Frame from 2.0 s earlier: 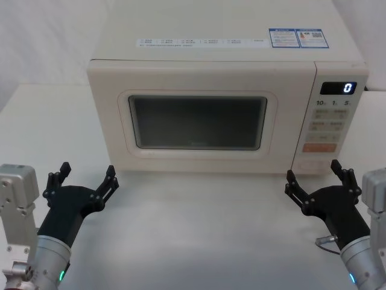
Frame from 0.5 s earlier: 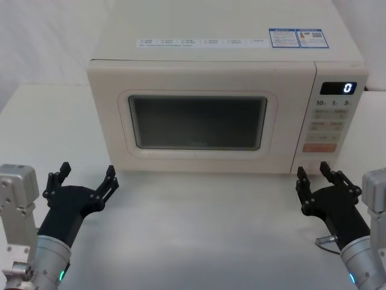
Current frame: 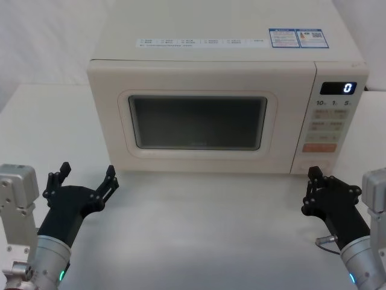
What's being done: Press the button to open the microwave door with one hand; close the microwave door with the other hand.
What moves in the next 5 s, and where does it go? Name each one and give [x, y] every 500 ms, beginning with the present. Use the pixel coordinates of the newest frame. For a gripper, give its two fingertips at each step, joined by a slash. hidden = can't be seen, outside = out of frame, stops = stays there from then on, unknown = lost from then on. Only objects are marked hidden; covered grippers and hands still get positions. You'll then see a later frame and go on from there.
cream microwave door with window: [201, 115] [201, 115] [201, 115] [201, 115] [201, 115] [201, 115] [201, 115] [201, 115] [200, 116] [187, 156] [158, 170]
right gripper: [311, 169]/[317, 167] [313, 169]/[318, 168] [314, 169]/[319, 168] [315, 169]/[321, 169] [309, 167]/[314, 166] [307, 164]/[312, 164] [310, 163]/[314, 163] [312, 162]/[317, 162] [310, 160]/[315, 160] stops

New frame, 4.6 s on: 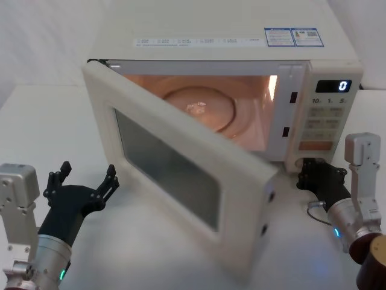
cream microwave door with window: [184, 166] [152, 172] [124, 177] stops
right gripper: [306, 159]/[312, 159] [307, 160]/[313, 160] [308, 161]/[313, 161] [312, 162]/[317, 162] [325, 161]/[330, 161] [338, 159]/[343, 159] [356, 160]/[362, 159] [370, 161]/[377, 160] [366, 160]/[378, 159] [359, 161]/[381, 158] [353, 162]/[384, 158]

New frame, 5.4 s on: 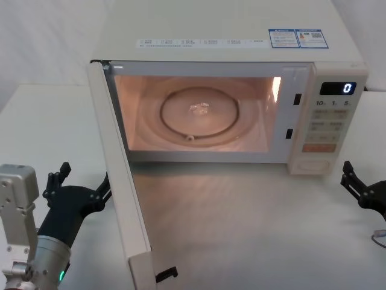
cream microwave door with window: [124, 178] [124, 178] [124, 178] [124, 178] [124, 178] [124, 178] [124, 178] [124, 178] [128, 179] [139, 182] [164, 176]
left gripper: [66, 164]/[111, 167] [67, 164]/[110, 167] [74, 163]/[103, 166] [82, 165]/[95, 166] [85, 166]/[91, 167] [86, 166]/[90, 167] [67, 146]/[72, 146] [59, 135]/[65, 137] [75, 143]/[81, 147] [109, 158]/[113, 167] [137, 145]/[141, 154]

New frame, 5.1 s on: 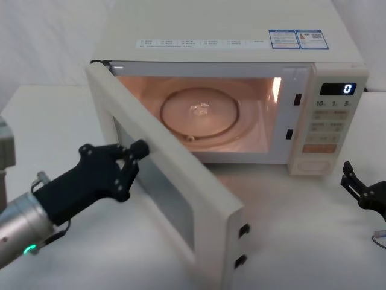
cream microwave door with window: [170, 175] [194, 155] [201, 144] [202, 140] [203, 136] [203, 130] [203, 124] [202, 120] [201, 118] stops
left gripper: [142, 141]/[147, 150] [165, 118]/[170, 124] [186, 113]/[190, 118] [206, 113]/[211, 118] [220, 108]/[225, 113] [223, 98]/[228, 102] [226, 87]/[231, 91] [225, 81]/[231, 84] [223, 77]/[228, 80] stops

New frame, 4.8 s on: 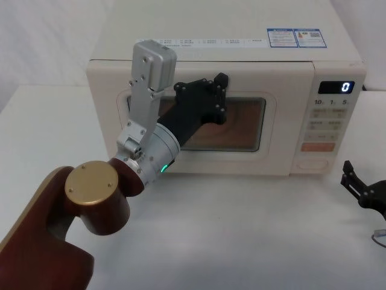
left gripper: [221, 74]/[227, 77] [223, 76]/[228, 79] [245, 96]/[250, 100] [203, 115]/[209, 118] [159, 130]/[165, 131] [111, 137]/[116, 138] [73, 153]/[79, 155] [70, 160]/[81, 161] [63, 158]/[92, 160] [59, 158]/[97, 161] [56, 159]/[100, 163]

